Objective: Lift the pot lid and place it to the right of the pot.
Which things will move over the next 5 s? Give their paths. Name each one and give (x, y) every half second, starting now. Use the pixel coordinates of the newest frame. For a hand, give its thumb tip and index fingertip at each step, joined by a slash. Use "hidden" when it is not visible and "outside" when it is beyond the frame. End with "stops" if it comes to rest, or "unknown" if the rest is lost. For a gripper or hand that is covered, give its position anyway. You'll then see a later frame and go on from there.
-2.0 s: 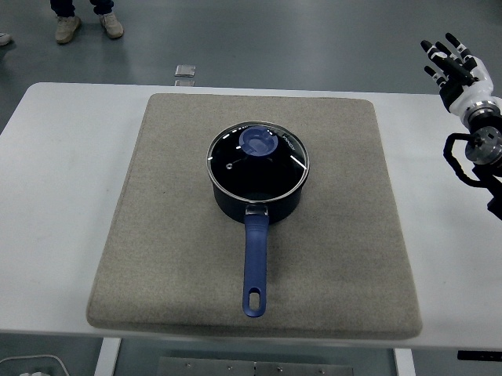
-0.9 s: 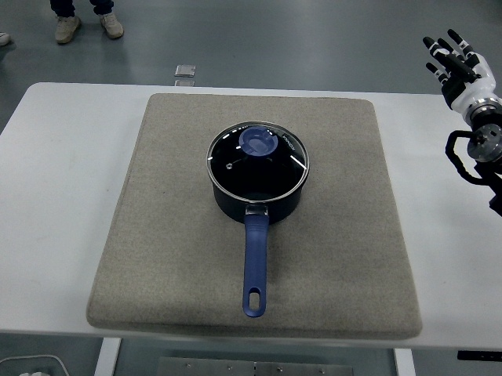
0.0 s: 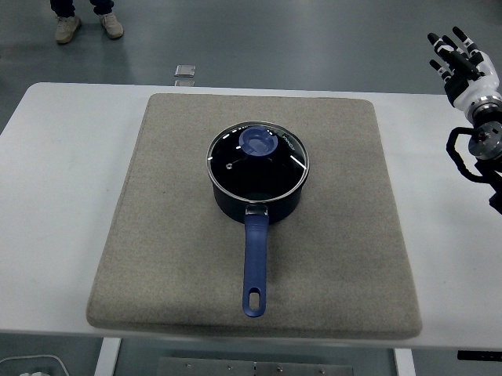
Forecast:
white and black five-fingered robot hand: (438, 49)/(455, 29) (438, 53)/(455, 34) (444, 53)/(461, 34) (445, 60)/(463, 40) (439, 57)/(460, 35) (410, 26)/(431, 6) (382, 16)/(391, 0) (350, 42)/(339, 1) (319, 78)/(287, 22) (301, 114)/(256, 62) (297, 141)/(247, 100)

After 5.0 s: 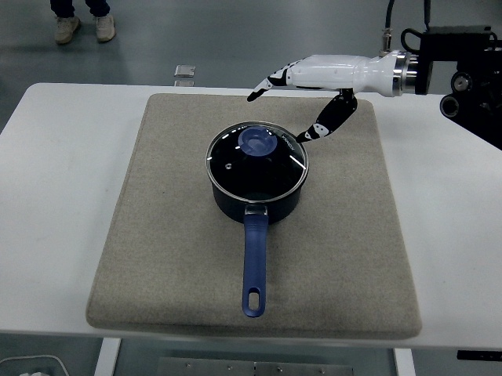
white and black five-fingered robot hand: (297, 140)/(248, 99) (294, 155)/(238, 120) (287, 157)/(226, 125) (288, 158)/(228, 127) (290, 161)/(235, 130) (290, 163)/(237, 134) (288, 157)/(232, 129) (286, 161)/(229, 133) (279, 167)/(224, 143) (279, 166)/(224, 141) (282, 161)/(225, 135)

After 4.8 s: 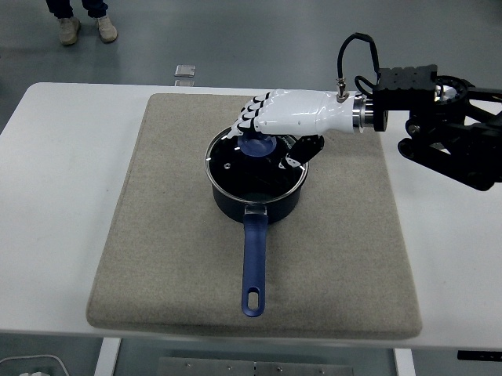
glass lid with blue knob: (257, 161) (257, 161) (257, 161) (257, 161) (256, 161) (256, 162) (261, 163) (264, 158) (262, 153) (263, 152) (262, 160)
white and black five-fingered robot hand: (281, 165)/(224, 139) (284, 156)/(226, 130) (283, 158)/(226, 132) (282, 160)/(225, 134) (277, 160)/(220, 136) (268, 164)/(224, 146) (263, 166)/(238, 158) (261, 159)/(236, 153) (257, 150)/(234, 144) (256, 146)/(233, 140) (254, 141)/(232, 137)

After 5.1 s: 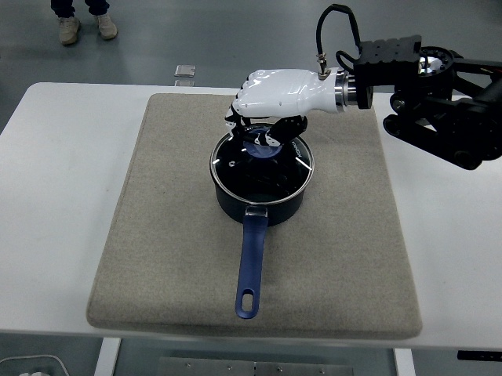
white and black five-fingered robot hand: (253, 140)/(231, 136) (253, 129)/(240, 128) (254, 124)/(243, 125) (261, 128)/(234, 116) (276, 139)/(222, 107) (295, 138)/(243, 107) (298, 153)/(242, 125) (292, 155)/(231, 130) (283, 160)/(221, 137) (284, 162)/(224, 137) (278, 165)/(219, 143)

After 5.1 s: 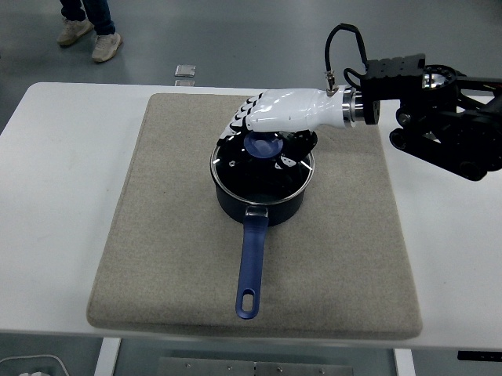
glass lid with blue knob: (262, 163) (262, 163) (262, 162) (267, 162) (273, 157) (267, 154) (267, 158) (267, 162) stops
white and black five-fingered robot hand: (277, 165)/(218, 144) (278, 164)/(223, 138) (274, 165)/(233, 145) (272, 164)/(243, 153) (266, 157)/(241, 149) (260, 151)/(236, 144) (259, 154)/(233, 148) (260, 162)/(216, 148) (265, 168)/(210, 149) (281, 160)/(226, 140) (297, 158)/(241, 138)

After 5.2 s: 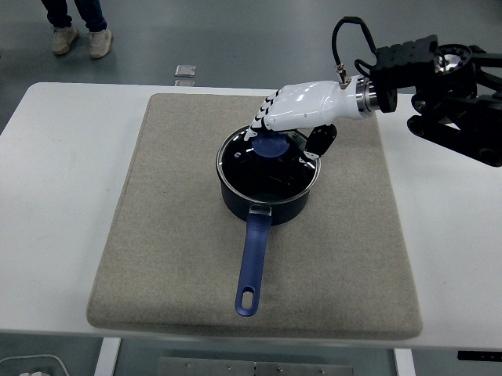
glass lid with blue knob: (268, 163) (268, 163) (267, 163) (270, 163) (276, 143) (310, 105) (348, 113) (365, 131) (367, 158) (359, 170) (352, 175)
white and black five-fingered robot hand: (301, 160)/(245, 140) (302, 161)/(246, 142) (296, 161)/(245, 148) (291, 159)/(249, 147) (294, 139)/(255, 128) (318, 103)/(290, 95) (354, 111)/(328, 104) (371, 129)/(345, 123) (374, 156)/(347, 150) (366, 167)/(339, 160) (359, 173)/(333, 164)

